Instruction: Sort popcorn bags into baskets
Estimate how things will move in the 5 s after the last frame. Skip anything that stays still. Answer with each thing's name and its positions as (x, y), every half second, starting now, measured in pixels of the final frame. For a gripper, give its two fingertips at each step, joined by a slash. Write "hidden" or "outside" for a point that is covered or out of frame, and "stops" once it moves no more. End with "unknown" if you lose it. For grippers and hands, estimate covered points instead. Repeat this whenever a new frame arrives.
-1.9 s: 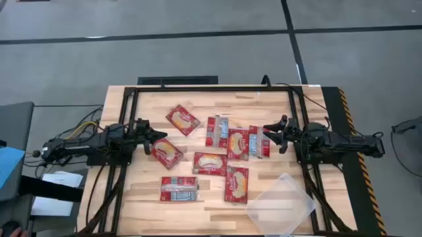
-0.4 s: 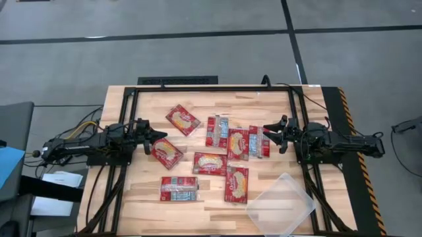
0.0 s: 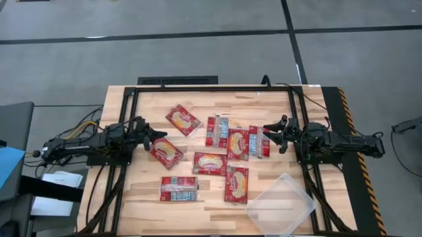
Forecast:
red and blue popcorn bag: (259, 142) (259, 142) (259, 142) (259, 142) (259, 142) (259, 142) (258, 142) (255, 142) (252, 139) (255, 146) (265, 172)
red and yellow popcorn bag: (238, 144) (238, 144) (238, 144) (238, 144) (238, 144) (238, 144) (238, 144) (235, 144) (232, 145) stops
robot's left gripper: (167, 133)/(167, 133) (159, 115)/(159, 115) (151, 99)/(151, 100) (175, 102)/(177, 106) (206, 119)/(207, 123) (233, 132)/(233, 133) (238, 141)/(241, 143) (236, 138)/(240, 141) (234, 138)/(238, 139) (234, 135)/(236, 134) (230, 123)/(228, 123)
robot's right gripper: (262, 132)/(263, 126) (264, 129)/(264, 125) (264, 126)/(263, 125) (256, 116)/(259, 111) (266, 137)/(276, 133) (265, 143)/(274, 143) (261, 143)/(269, 143) (262, 143)/(264, 143) (258, 139)/(258, 139) (263, 136)/(263, 136) (274, 166)/(274, 166)

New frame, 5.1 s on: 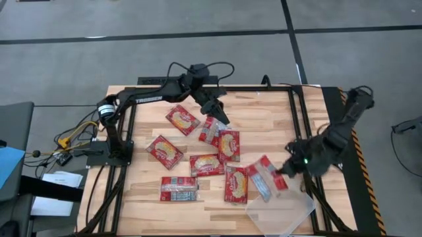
red and blue popcorn bag: (267, 178) (277, 207) (284, 202) (287, 196) stops
robot's left gripper: (229, 121)/(227, 121) (230, 119)/(229, 119) (231, 117)/(231, 117) (232, 116)/(232, 116) (217, 127)/(214, 128) (198, 132)/(197, 138) (211, 138)/(213, 142) (220, 139)/(223, 147) (215, 140)/(218, 148) stops
robot's right gripper: (277, 175)/(277, 175) (286, 202)/(286, 202) (291, 195)/(292, 195) (294, 191)/(298, 189) (274, 170)/(280, 167) (247, 140)/(255, 137) (239, 146)/(250, 143) (241, 147)/(252, 145) (238, 147)/(248, 144) (232, 151)/(243, 149) (231, 151)/(239, 150)

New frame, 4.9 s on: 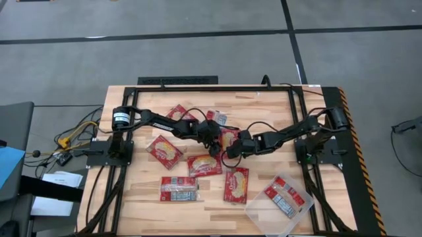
red and yellow popcorn bag: (228, 143) (228, 142) (231, 138) (251, 179) (257, 192) (264, 205) (269, 215) stops
red and yellow popcorn bag: (236, 185) (236, 185) (236, 185) (236, 185) (236, 185) (236, 185) (236, 185) (236, 185) (236, 184) (234, 177) (233, 164)
robot's left gripper: (213, 141)/(217, 149) (213, 141)/(217, 149) (207, 124)/(211, 132) (198, 105)/(202, 114) (195, 100)/(201, 109) (195, 99)/(201, 108) (195, 99)/(201, 108) (209, 122)/(210, 130) (204, 145)/(204, 149) (201, 150)/(201, 150) (204, 151)/(204, 151)
robot's right gripper: (229, 152)/(239, 150) (235, 150)/(235, 150) (238, 145)/(239, 145) (265, 182)/(265, 182) (284, 211)/(284, 211) (286, 214)/(286, 214) (281, 214)/(283, 210) (264, 194)/(268, 189) (244, 173)/(245, 171) (240, 182)/(240, 181) (237, 152)/(237, 151)

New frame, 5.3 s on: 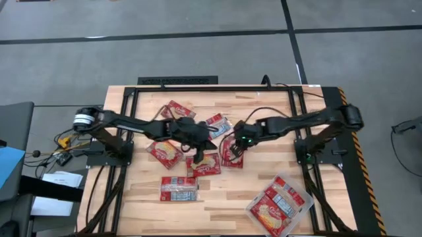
red and yellow popcorn bag: (233, 151) (233, 151) (233, 150) (234, 149) (237, 146) (241, 141) (265, 173) (282, 196) (282, 194) (284, 196) (285, 197)
robot's left gripper: (218, 148)/(218, 148) (224, 156)/(224, 156) (226, 154)/(226, 154) (222, 156)/(222, 156) (222, 156)/(222, 156) (215, 148)/(215, 148) (209, 135)/(209, 135) stops
robot's right gripper: (235, 146)/(238, 143) (244, 149)/(250, 147) (239, 150)/(245, 148) (237, 152)/(246, 151) (228, 156)/(232, 155) (239, 150)/(240, 150) (276, 191)/(277, 191) (283, 207)/(284, 207) (286, 205)/(288, 204) (287, 206)/(294, 203) (295, 200)/(300, 197)

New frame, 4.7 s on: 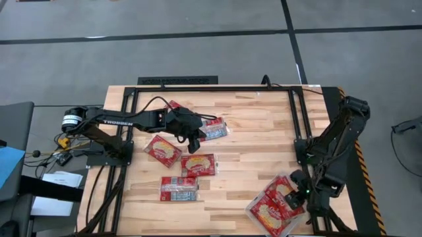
robot's left gripper: (207, 135)/(207, 135) (207, 135)/(207, 135) (207, 134)/(207, 134) (207, 134)/(207, 134) (199, 132)/(199, 134) (198, 126)/(201, 132) (198, 131)/(201, 135) (202, 139)/(204, 140) stops
robot's right gripper: (291, 201)/(298, 197) (297, 206)/(299, 204) (301, 215)/(302, 214) (306, 201)/(307, 200) (274, 187)/(275, 186) (245, 148)/(252, 144) (234, 123)/(244, 123) (221, 133)/(230, 135) (220, 135)/(229, 138) (217, 135)/(224, 140) (220, 132)/(223, 135)

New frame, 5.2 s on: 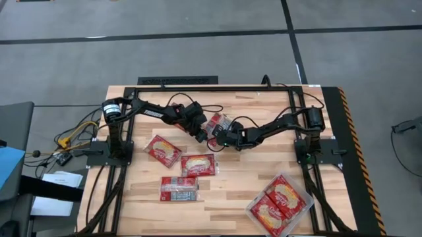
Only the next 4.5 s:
red and blue popcorn bag: (217, 130) (218, 130) (229, 140) (253, 172) (275, 202) (272, 210) (270, 216) stops
robot's left gripper: (204, 141)/(205, 142) (203, 141)/(204, 141) (199, 125)/(200, 125) (199, 124)/(199, 124) (198, 121)/(199, 122) (198, 120)/(199, 120) (198, 119)/(198, 120) (198, 117)/(198, 118) (188, 118)/(190, 120) (172, 123)/(175, 124)
robot's right gripper: (222, 132)/(222, 133) (223, 132)/(223, 132) (236, 136)/(236, 136) (261, 173)/(261, 173) (288, 205)/(288, 205) (285, 214)/(285, 214) (279, 217)/(279, 217) (278, 219)/(280, 216) (264, 206)/(267, 201) (234, 155)/(239, 150)

